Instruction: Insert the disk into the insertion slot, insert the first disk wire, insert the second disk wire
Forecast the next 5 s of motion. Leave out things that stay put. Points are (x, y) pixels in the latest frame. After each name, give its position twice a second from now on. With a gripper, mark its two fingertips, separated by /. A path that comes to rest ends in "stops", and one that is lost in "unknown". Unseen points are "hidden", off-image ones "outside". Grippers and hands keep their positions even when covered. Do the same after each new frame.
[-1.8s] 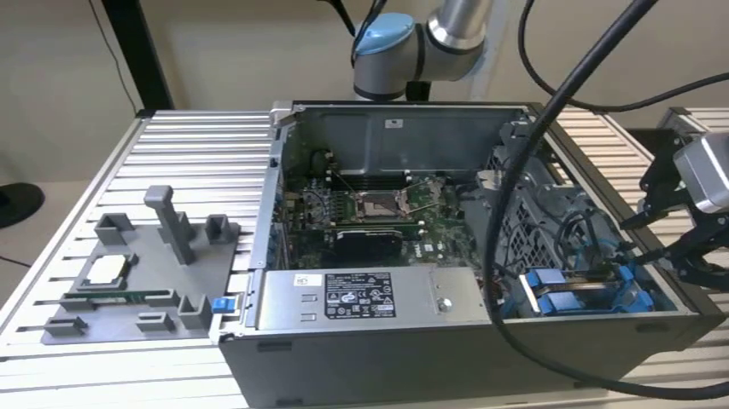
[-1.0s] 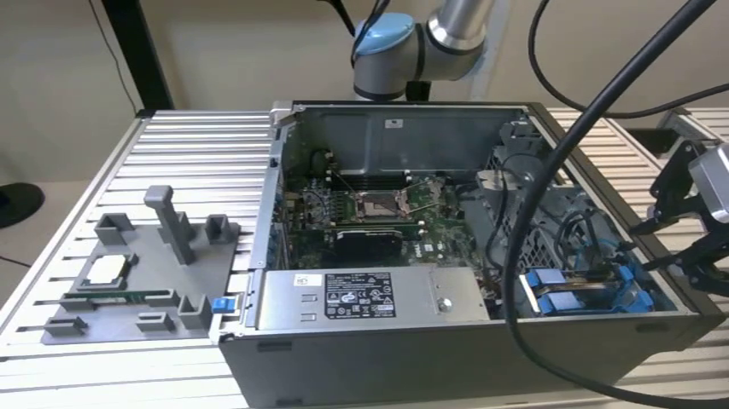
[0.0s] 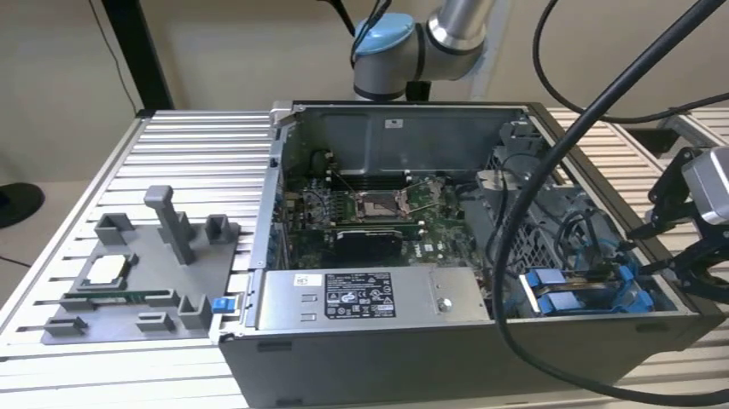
gripper: (636, 208)/(669, 293) (633, 208)/(663, 292) (630, 207)/(657, 292) (629, 206)/(653, 290) (629, 204)/(650, 288) (630, 202)/(648, 285) (629, 244)/(629, 244) (630, 242)/(630, 242) (631, 236)/(631, 236) (630, 228)/(630, 228) (627, 221)/(627, 221)

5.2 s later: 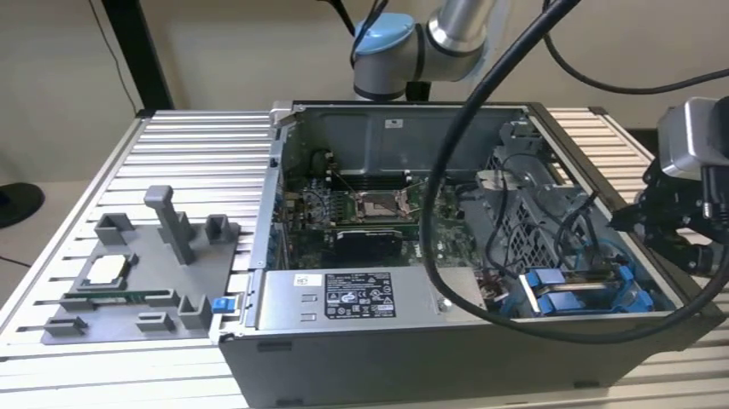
black disk cable: (582, 214) (576, 213) (569, 215) (563, 218) (562, 221) (562, 223) (562, 227) (562, 231) (563, 234) (566, 236) (569, 237)
gripper: (623, 221)/(623, 221) (610, 221)/(610, 221) (593, 222)/(593, 222) (583, 223)/(583, 223) (583, 222)/(583, 222) (581, 226)/(581, 226) (577, 237)/(577, 237) (573, 247)/(573, 247) (575, 251)/(575, 251) (581, 267)/(581, 267) (587, 270)/(587, 270)

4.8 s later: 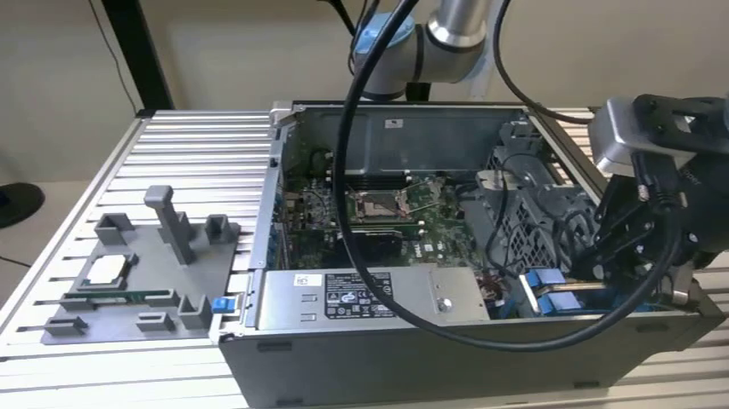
gripper: (583, 271)/(583, 271) (592, 265)/(592, 265) (599, 257)/(599, 257) (604, 255)/(604, 255) (601, 257)/(601, 257) (599, 259)/(599, 259) stops

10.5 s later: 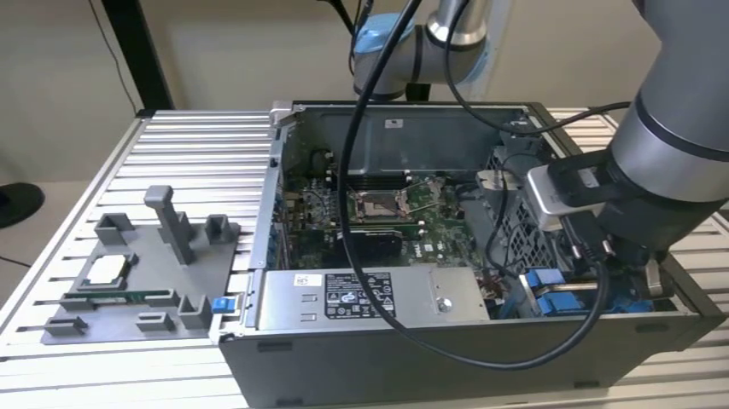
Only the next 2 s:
gripper: (584, 269)/(584, 269) (583, 270)/(583, 270) (573, 224)/(610, 300) (581, 211)/(621, 288) (589, 196)/(632, 275)

